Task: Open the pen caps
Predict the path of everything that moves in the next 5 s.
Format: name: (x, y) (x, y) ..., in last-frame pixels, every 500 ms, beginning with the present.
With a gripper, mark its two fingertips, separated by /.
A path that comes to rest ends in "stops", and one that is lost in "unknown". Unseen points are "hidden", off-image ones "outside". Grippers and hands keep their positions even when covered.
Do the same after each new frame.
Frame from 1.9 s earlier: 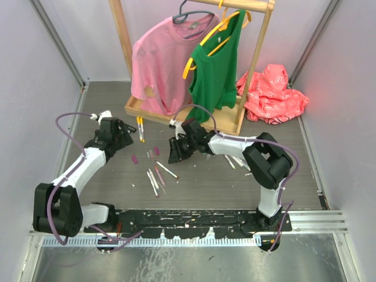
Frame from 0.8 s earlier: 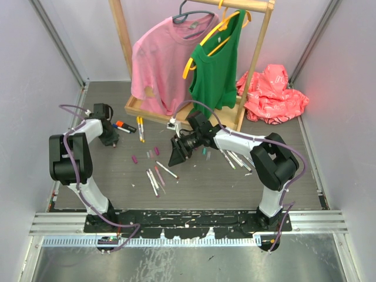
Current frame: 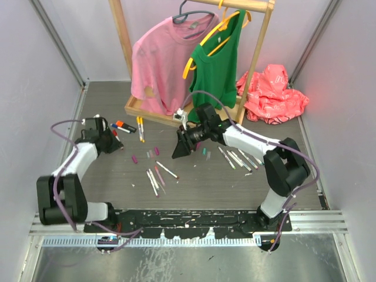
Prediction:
white marker with red tip: (119, 142) (144, 138) (165, 138) (177, 142) (183, 144) (187, 146) (186, 145) (186, 145) (186, 144) (185, 146) (185, 148)
red marker cap: (115, 133) (140, 127) (161, 125) (174, 129) (180, 130) (185, 133) (184, 132) (183, 132) (183, 132) (181, 134) (180, 135)
robot's left gripper: (121, 146)/(122, 145) (154, 142)/(155, 142) (165, 142)/(166, 142) (179, 147)/(180, 147) (184, 148)/(184, 148) (188, 150)/(189, 150) (188, 150)/(188, 150) (186, 149)/(190, 150) (175, 146)/(188, 151) (168, 138)/(178, 140) (180, 133)/(183, 133)
robot's right gripper: (173, 157)/(174, 153) (189, 137)/(190, 133) (189, 138)/(190, 133) (191, 136)/(192, 131) (185, 141)/(186, 137) (183, 144)/(184, 141) (182, 145)/(182, 143) (182, 145)/(182, 143) (181, 145)/(181, 144) (181, 147)/(181, 146) (181, 150)/(181, 149)

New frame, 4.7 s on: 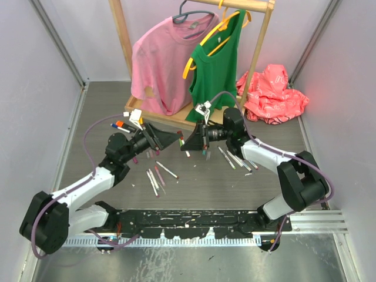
white marker with red tip: (185, 147) (185, 148) (185, 148) (184, 149) (184, 148) (184, 147) (182, 148) (178, 154) (176, 162) (175, 163) (175, 165)
robot's left gripper: (174, 134)/(180, 135) (183, 134)/(184, 133) (182, 133)/(183, 132) (182, 138)/(184, 137) (182, 137)/(184, 136) (182, 136)/(183, 136) (172, 120)/(173, 120) (144, 106)/(145, 106) (156, 138)/(157, 137) (161, 148)/(162, 148) (164, 148)/(166, 147)
robot's right gripper: (181, 149)/(181, 148) (181, 151)/(181, 150) (181, 148)/(181, 147) (181, 149)/(181, 149) (180, 150)/(181, 149) (180, 149)/(180, 148) (175, 142)/(175, 141) (173, 157)/(174, 156) (173, 164)/(174, 163) stops

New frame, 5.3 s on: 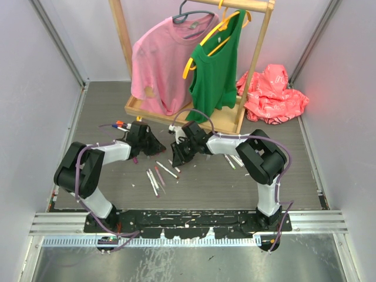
robot's left gripper: (163, 150)/(165, 148) (162, 149)/(165, 147) (154, 138)/(159, 136) (123, 138)/(136, 129) (122, 131)/(132, 123) (121, 128)/(130, 122) (123, 130)/(131, 124) (124, 129)/(132, 123) (126, 128)/(132, 123) (126, 129)/(132, 125) (126, 129)/(130, 127)
robot's right gripper: (173, 166)/(176, 164) (173, 166)/(177, 163) (173, 156)/(176, 153) (174, 154)/(176, 151) stops

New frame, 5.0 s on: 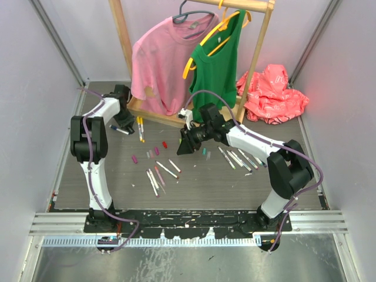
black highlighter with orange tip: (128, 127) (131, 132) (143, 136) (164, 141) (174, 147) (174, 146) (175, 143) (176, 144) (177, 147) stops
orange highlighter cap: hidden hidden (138, 125) (160, 128) (171, 135) (170, 135) (170, 132) (170, 133) (170, 136) stops
robot's left gripper: (127, 129)/(130, 127) (125, 127)/(128, 125) (140, 140)/(143, 138) (164, 140)/(167, 140) (174, 147)/(177, 147) (175, 146)/(178, 145) (168, 144)/(183, 142) (164, 135)/(175, 136) (175, 136)/(178, 138) (175, 136)/(175, 137) (177, 138)/(178, 139)

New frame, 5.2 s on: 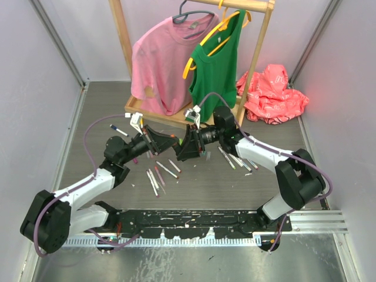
black highlighter with orange tip: (177, 149) (175, 150) (173, 150) (173, 151) (177, 152) (179, 155) (181, 157) (182, 160) stops
orange highlighter cap: (172, 138) (155, 122) (137, 107) (126, 97) hidden hidden hidden hidden hidden hidden hidden
robot's left gripper: (178, 138)/(178, 139) (177, 136)/(177, 137) (166, 121)/(166, 122) (127, 92)/(127, 93) (137, 127)/(137, 126) (139, 134)/(140, 133) (139, 134)/(140, 134) (145, 137)/(145, 136) (151, 140)/(152, 139) (163, 142)/(164, 142) (168, 141)/(169, 141)
robot's right gripper: (177, 158)/(176, 154) (175, 157)/(175, 155) (167, 143)/(167, 141) (171, 163)/(171, 162) (176, 160)/(178, 159) (180, 165)/(182, 163) (183, 165)/(185, 164) (183, 165)/(185, 164) (183, 165)/(186, 163) (184, 165)/(188, 163) (186, 159)/(190, 156)

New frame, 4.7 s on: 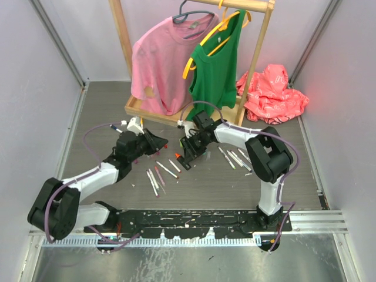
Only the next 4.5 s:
white marker with blue cap: (119, 130) (119, 130) (119, 130) (119, 130) (119, 130) hidden (119, 130) (119, 130) (119, 134) (119, 138)
robot's left gripper: (165, 141)/(166, 141) (172, 139)/(174, 138) (171, 143)/(173, 142) (169, 143)/(173, 142) (163, 136)/(168, 134) (128, 139)/(140, 134) (118, 133)/(127, 127) (119, 135)/(125, 132) (119, 134)/(122, 132) (118, 139)/(119, 138)
robot's right gripper: (186, 162)/(190, 159) (187, 157)/(191, 154) (187, 156)/(191, 153) (186, 156)/(191, 153) (186, 156)/(190, 153) (185, 156)/(189, 153) stops

